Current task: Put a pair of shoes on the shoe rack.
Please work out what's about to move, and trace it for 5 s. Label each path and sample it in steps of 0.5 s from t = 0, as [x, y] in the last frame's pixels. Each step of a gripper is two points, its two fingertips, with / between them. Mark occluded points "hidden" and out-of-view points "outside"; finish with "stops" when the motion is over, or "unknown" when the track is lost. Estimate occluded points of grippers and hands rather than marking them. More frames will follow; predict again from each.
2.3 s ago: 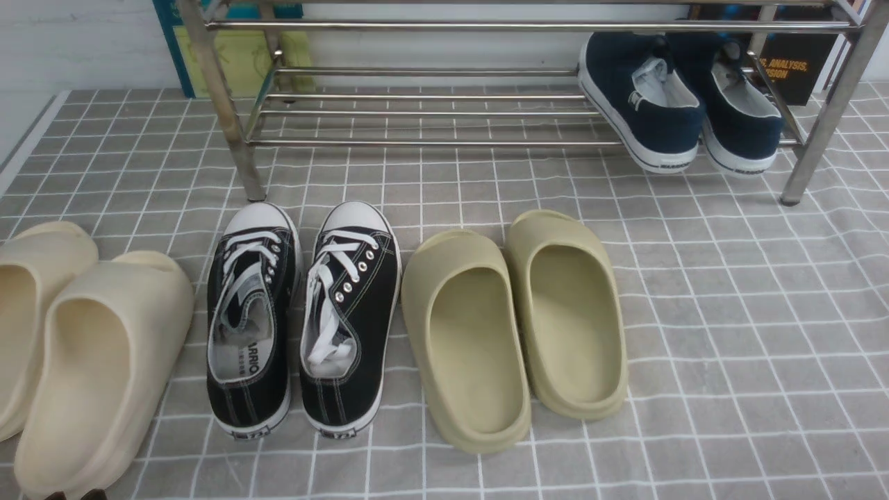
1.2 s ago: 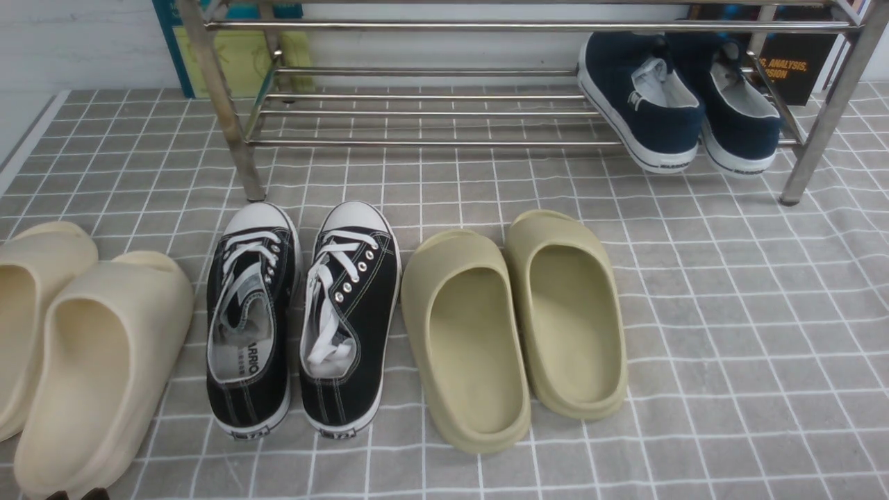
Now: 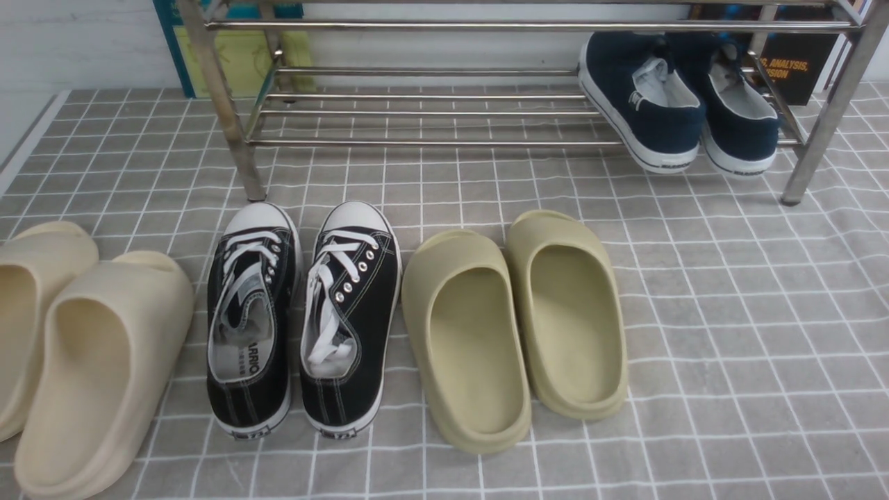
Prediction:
black canvas sneaker: [253, 319] [253, 319] [253, 319] [256, 282] [294, 180] [322, 122] [337, 107] [347, 99] [350, 101] [353, 83] [351, 92]
robot's left gripper: outside [62, 279]/[63, 279] [181, 344]/[230, 337] [206, 330]/[206, 330] [252, 178]/[252, 178] [298, 136]/[298, 136] [313, 92]/[313, 92] [293, 86]/[330, 76] [327, 154]/[327, 154] [326, 137]/[326, 137] [294, 121]/[294, 121]

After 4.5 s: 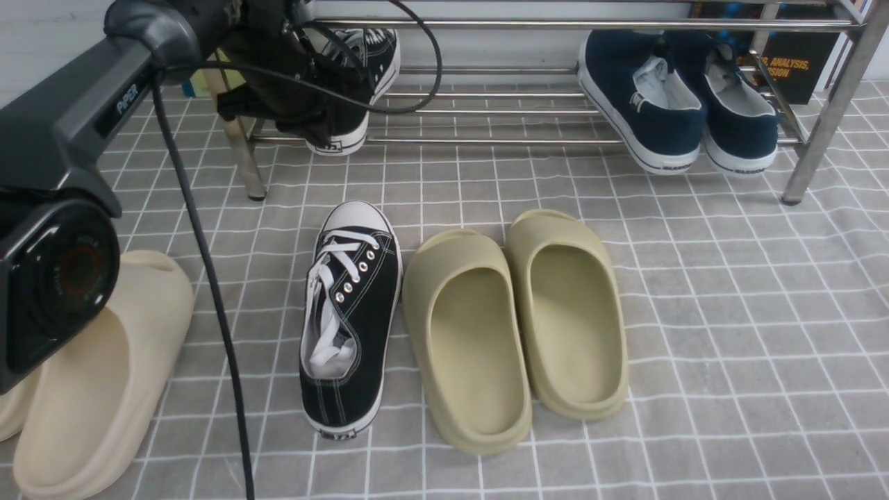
black canvas sneaker: [349, 321] [349, 321] [349, 321] [352, 310] [375, 253] [425, 148] [454, 105] [456, 103] [457, 101] [456, 90] [454, 94]
robot's left gripper: [326, 137]/[326, 137] [294, 121]/[294, 121] [308, 293]/[323, 292] [315, 343]/[343, 341] [322, 237]/[322, 237] [406, 156]/[407, 156] [428, 112]/[428, 112] [414, 87]/[446, 79] [441, 129]/[443, 129] [471, 141]/[471, 141] [448, 152]/[449, 152]

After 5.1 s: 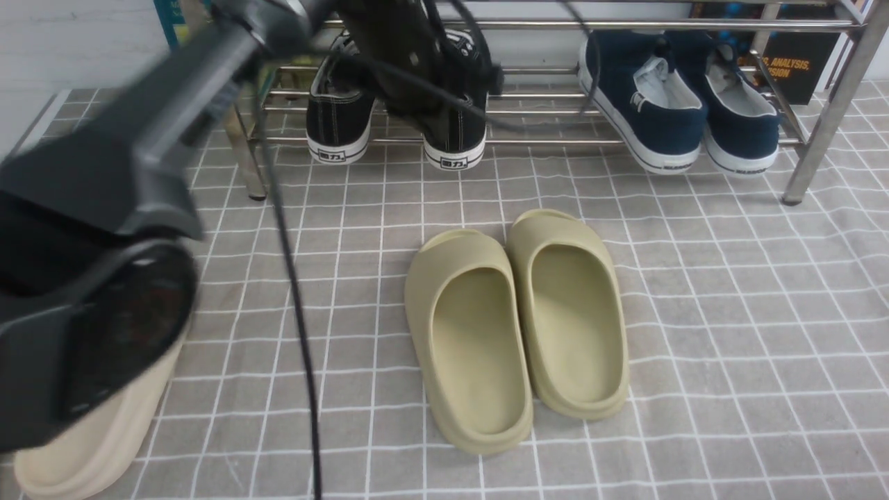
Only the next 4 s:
robot's left gripper: [442, 128]/[442, 128] [305, 147]/[305, 147] [214, 313]/[214, 313] [177, 384]/[177, 384] [14, 401]/[15, 401] outside stops

